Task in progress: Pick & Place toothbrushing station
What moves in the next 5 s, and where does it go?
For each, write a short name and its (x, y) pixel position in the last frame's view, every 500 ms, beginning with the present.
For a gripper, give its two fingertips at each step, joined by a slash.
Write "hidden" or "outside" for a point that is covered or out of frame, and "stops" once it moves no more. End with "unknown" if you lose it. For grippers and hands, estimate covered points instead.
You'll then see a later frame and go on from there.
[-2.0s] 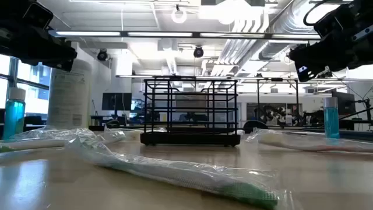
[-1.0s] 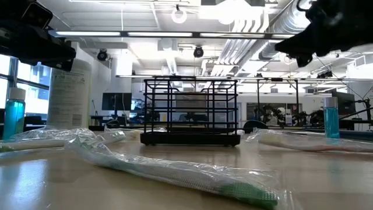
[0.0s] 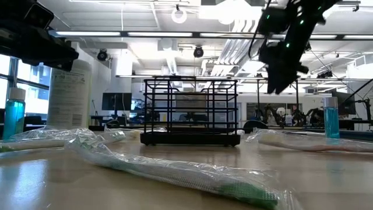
wrapped purple toothbrush: (296, 134) (296, 134) (296, 134) (296, 134) (292, 121) (287, 105) (265, 69) (242, 33) (227, 41) (216, 60) (214, 73)
robot's left gripper: (76, 59)/(75, 59) (83, 62)/(74, 57) stops
robot's right gripper: (268, 94)/(276, 95) (268, 118)/(274, 116) (270, 133)/(275, 131) (268, 137)/(273, 135) (269, 135)/(269, 135) (257, 100)/(257, 100) (235, 16)/(235, 16) outside (226, 6)/(226, 7) (212, 28)/(212, 29) (209, 58)/(209, 58)

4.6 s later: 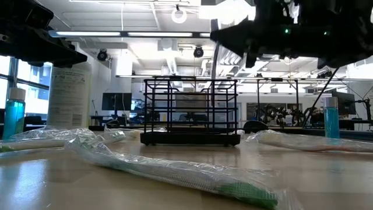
wrapped purple toothbrush: (214, 64) (214, 75) (213, 86) stops
robot's left gripper: (85, 61)/(75, 58) (85, 61)/(75, 58) (85, 60)/(75, 58) (85, 60)/(75, 58) (85, 60)/(75, 58) (91, 41)/(84, 37) (117, 55)/(119, 52) (132, 95)/(136, 93) (129, 113)/(133, 111) (128, 127)/(132, 127) (122, 139)/(126, 139)
robot's right gripper: (211, 35)/(211, 35) (208, 63)/(208, 63) (208, 64)/(208, 65) (208, 64)/(209, 70) (211, 57)/(216, 64) (230, 23)/(237, 27) (239, 19)/(247, 24) (246, 27)/(255, 29) (246, 27)/(255, 30) stops

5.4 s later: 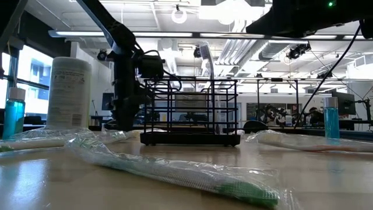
wrapped blue toothbrush: (138, 133) (125, 130) (136, 71) hidden hidden hidden hidden hidden hidden hidden hidden
robot's left gripper: (118, 140)/(119, 140) (114, 128)/(114, 128) (124, 74)/(124, 74) outside outside outside outside outside outside outside outside
robot's right gripper: (247, 30)/(257, 31) (248, 30)/(258, 32) (261, 13)/(270, 18) outside outside outside outside outside outside outside outside

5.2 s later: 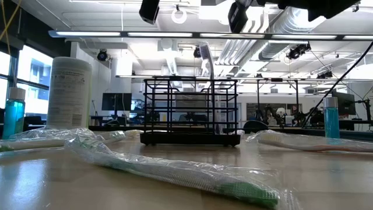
wrapped purple toothbrush: (213, 88) (213, 88) (213, 88) (213, 89) (214, 91) (213, 91) (212, 92) (212, 91) (213, 93) (214, 95) (214, 96)
wrapped blue toothbrush: hidden (227, 13) (234, 11) (229, 24) (220, 49) (220, 63) (216, 76) (217, 81) (219, 85) stops
robot's left gripper: outside outside outside (157, 14)/(156, 11) (158, 29)/(155, 25) (157, 25)/(154, 19) (166, 36)/(162, 30) (168, 38)/(164, 32) (171, 43)/(167, 36) stops
robot's right gripper: outside outside outside outside (214, 12)/(214, 12) (215, 25)/(216, 26) (206, 41)/(206, 42) (207, 48)/(207, 49) (207, 53)/(208, 54) (209, 56)/(210, 56) (208, 59)/(211, 61)

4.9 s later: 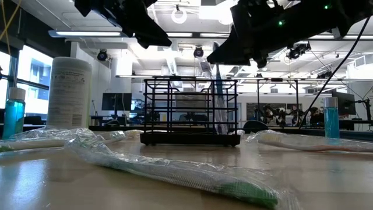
small blue mouthwash bottle: (332, 120) (332, 120) (332, 120) (332, 120) (332, 120) (332, 120) (332, 120) (332, 120) (332, 120) (332, 120) (327, 110)
robot's left gripper: (171, 43)/(167, 37) (170, 44)/(167, 37) (168, 48)/(164, 41) (166, 49)/(162, 43) (166, 49)/(162, 43) (166, 49)/(162, 43) (166, 49)/(162, 43) (164, 52)/(160, 46) (162, 54)/(158, 48) stops
robot's right gripper: (208, 59)/(210, 60) (206, 58)/(213, 62) (210, 41)/(220, 47) outside/(253, 9) outside/(291, 17) (372, 66)/outside (335, 89)/(356, 98) (317, 102)/(338, 108) (321, 115)/(342, 118) (322, 116)/(331, 117) (321, 114)/(326, 115)

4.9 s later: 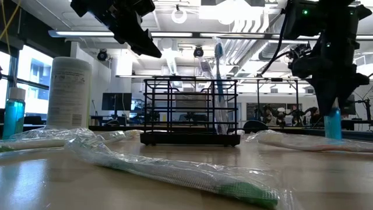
small blue mouthwash bottle: (333, 120) (305, 68) (254, 27) (227, 31) (206, 45) (195, 39) (192, 18) (190, 9) stops
robot's left gripper: (161, 55)/(156, 50) (161, 53)/(157, 46) (148, 37)/(141, 28) (130, 37)/(122, 30) (131, 37)/(123, 29) (153, 20)/(144, 12) (165, 25)/(155, 16) (178, 9)/outside (184, 19)/outside (193, 31)/(182, 11) (191, 28)/(186, 19)
robot's right gripper: (323, 116)/(328, 117) (295, 66)/(299, 70) (255, 7)/(256, 16) (206, 35)/(208, 40) (197, 40)/(200, 46) (195, 34)/(197, 40) outside/(193, 3) outside outside stops

